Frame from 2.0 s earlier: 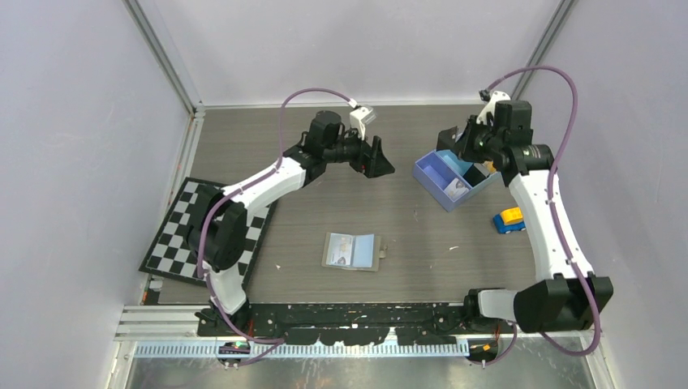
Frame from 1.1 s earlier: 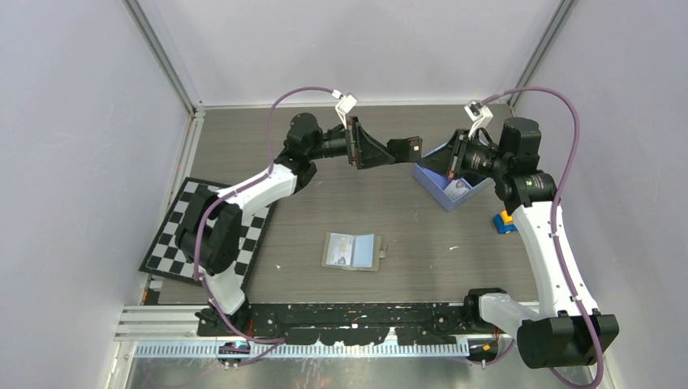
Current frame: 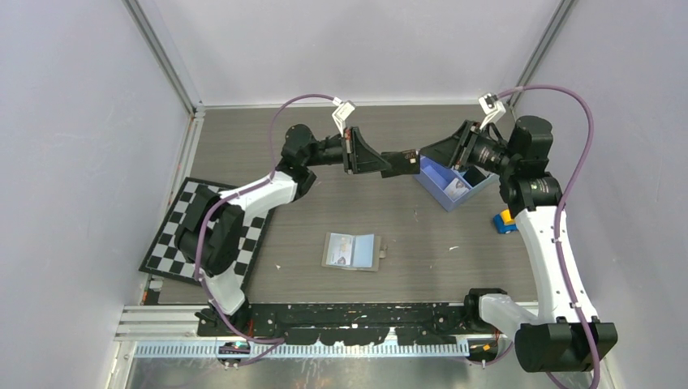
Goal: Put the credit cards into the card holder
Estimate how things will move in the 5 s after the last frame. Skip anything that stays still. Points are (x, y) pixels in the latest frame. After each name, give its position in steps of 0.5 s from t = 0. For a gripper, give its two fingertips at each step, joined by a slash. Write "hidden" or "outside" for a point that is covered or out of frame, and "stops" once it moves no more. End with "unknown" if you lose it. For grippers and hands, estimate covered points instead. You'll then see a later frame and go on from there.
black credit card: (401, 162) (400, 165) (400, 166) (398, 167) (397, 168) (396, 167) (392, 168) (366, 180) (340, 192) (336, 197) (339, 201)
robot's left gripper: (391, 165)/(391, 165) (390, 166)/(390, 167) (391, 168)/(391, 168) (391, 170)/(391, 170) (389, 169)/(389, 170) (389, 168)/(389, 168) (379, 167)/(379, 168) (361, 170)/(362, 170) (334, 192)/(334, 192) (326, 201)/(326, 201) (332, 201)/(332, 201)
robot's right gripper: (423, 150)/(427, 149) (423, 150)/(428, 150) (420, 152)/(424, 153) (411, 158)/(414, 159) (408, 159)/(408, 159) (412, 158)/(412, 158) (427, 147)/(427, 147) (462, 135)/(462, 135) (487, 163)/(487, 163) (481, 170)/(481, 170) (479, 160)/(499, 163)

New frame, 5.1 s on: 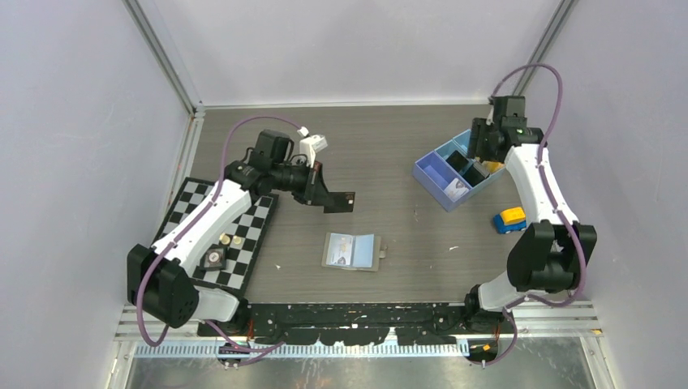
black credit card: (340, 202) (345, 223) (350, 243) (350, 229) (350, 210) (354, 217) (361, 233) (363, 244) (361, 242) (346, 240) (346, 243)
robot's left gripper: (334, 203)/(335, 203) (344, 220)/(344, 220) (345, 241)/(345, 241) (344, 231)/(344, 231) (347, 212)/(347, 212) (341, 217)/(353, 218) (342, 222)/(351, 229) (353, 239)/(356, 244) (354, 240)/(354, 240) (342, 243)/(343, 243) (342, 244)/(342, 244)
robot's right gripper: (471, 155)/(491, 158) (387, 177)/(402, 175) (356, 223)/(366, 222) (359, 220)/(370, 223) (354, 205)/(358, 208) (361, 203)/(361, 203) (366, 231)/(366, 231) (366, 239)/(366, 239) (366, 235)/(375, 234) (366, 249)/(375, 252) (366, 253)/(375, 256)

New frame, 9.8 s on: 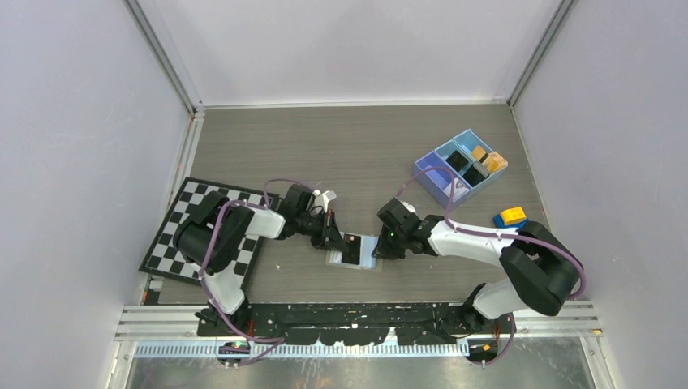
robot's left gripper: (347, 249)/(347, 249) (348, 250)/(349, 250) (352, 251)/(353, 251) (356, 252)/(357, 252) (356, 252)/(357, 252) (359, 252)/(359, 252) (357, 250)/(359, 250) (348, 249)/(356, 248) (346, 249)/(354, 249) (351, 250)/(359, 250) (359, 248)/(367, 248)

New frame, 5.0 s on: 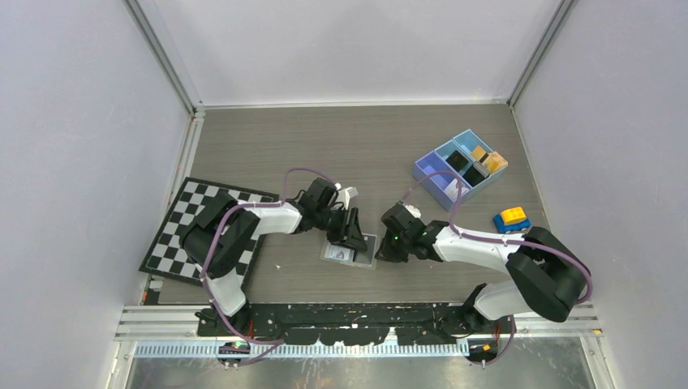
black credit card: (364, 249) (366, 249) (367, 249) (367, 249) (367, 247) (369, 245) (367, 245) (365, 245) (358, 246) (353, 246) (350, 246)
robot's left gripper: (359, 249)/(367, 248) (352, 241)/(363, 242) (328, 238)/(343, 238) (326, 241)/(340, 241) (329, 243)/(341, 243) (332, 246)/(343, 246) (333, 247)/(344, 246) (335, 246)/(345, 245) (333, 246)/(344, 245) (314, 233)/(330, 232) (316, 215)/(332, 215)
robot's right gripper: (378, 256)/(378, 256) (376, 248)/(382, 251) (371, 248)/(376, 250) (375, 252)/(379, 254) (374, 251)/(377, 253) (372, 247)/(375, 248) (365, 242)/(370, 244) (359, 243)/(364, 244) (352, 244)/(362, 247) (355, 224)/(373, 226) (393, 207)/(418, 211)

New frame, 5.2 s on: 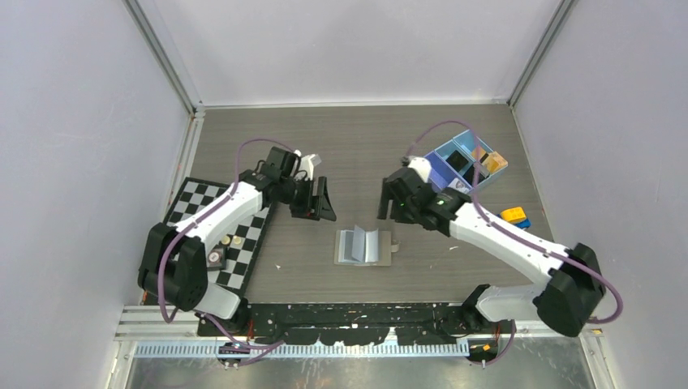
blue three-compartment tray: (460, 170) (460, 170) (460, 170) (460, 170) (460, 170) (443, 172) (428, 175) (420, 176) stops
robot's left gripper: (320, 218)/(335, 217) (309, 209)/(326, 210) (306, 211)/(324, 212) stops
robot's right gripper: (381, 211)/(407, 213) (348, 232)/(375, 229) (394, 198)/(423, 200) (461, 162)/(492, 168) (496, 144)/(521, 158) (476, 152)/(492, 168) (449, 172)/(467, 187) (454, 162)/(474, 174) (443, 164)/(457, 167) (442, 164)/(453, 166) (442, 166)/(443, 166)

